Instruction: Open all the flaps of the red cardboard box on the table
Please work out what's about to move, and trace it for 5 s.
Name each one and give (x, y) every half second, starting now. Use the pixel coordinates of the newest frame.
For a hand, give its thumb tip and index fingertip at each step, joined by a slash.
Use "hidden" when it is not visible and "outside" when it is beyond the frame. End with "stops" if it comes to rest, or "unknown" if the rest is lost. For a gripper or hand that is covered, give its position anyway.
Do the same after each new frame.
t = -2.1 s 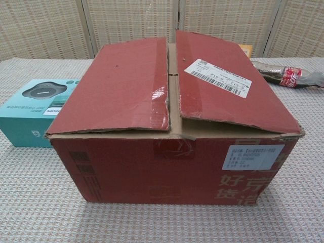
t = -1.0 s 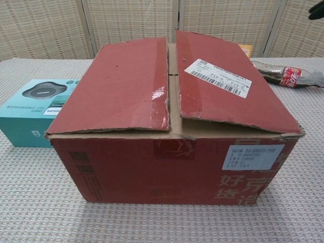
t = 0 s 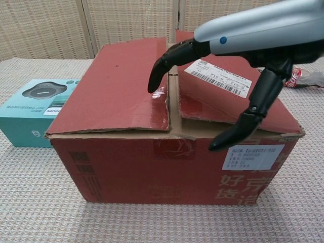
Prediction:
red cardboard box: (173, 120) (173, 120) (173, 120) (173, 120) (173, 120) (173, 120) (173, 120) (173, 120) (169, 122) (166, 123) (166, 123)
left robot hand: outside outside outside outside (10, 62)/(44, 24) (78, 64)/(116, 39) (143, 85)/(178, 66) (167, 111)/(196, 88) (164, 119)/(178, 99) (138, 82)/(143, 71) (101, 19)/(104, 20)
right robot hand: (210, 148)/(150, 92) (195, 147)/(169, 108) (213, 121)/(196, 85) (282, 67)/(266, 33) outside outside outside outside outside outside outside

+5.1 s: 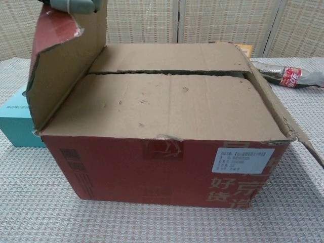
left robot hand: (93, 6)/(96, 10) outside (43, 16)/(56, 8) (38, 44)/(65, 22) (33, 50)/(61, 28) (30, 50)/(58, 28) (32, 46)/(61, 24) (34, 44)/(64, 22) (32, 45)/(62, 23) (20, 45)/(47, 23) (19, 48)/(45, 27)
right robot hand: outside outside outside (289, 71)/(240, 4) (229, 74)/(193, 16) (209, 55)/(179, 9) outside outside outside (257, 43)/(222, 6) (261, 86)/(215, 35)

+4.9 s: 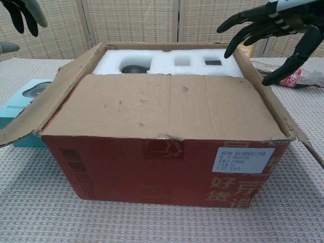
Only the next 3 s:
left robot hand: (19, 48)/(46, 26) (18, 52)/(45, 31) (19, 51)/(45, 30) (21, 47)/(46, 26) outside (10, 39)/(36, 18) outside
right robot hand: (263, 83)/(218, 31) (252, 96)/(205, 50) (248, 97)/(199, 52) (265, 62)/(221, 21) outside (269, 95)/(267, 16) (302, 82)/(283, 12)

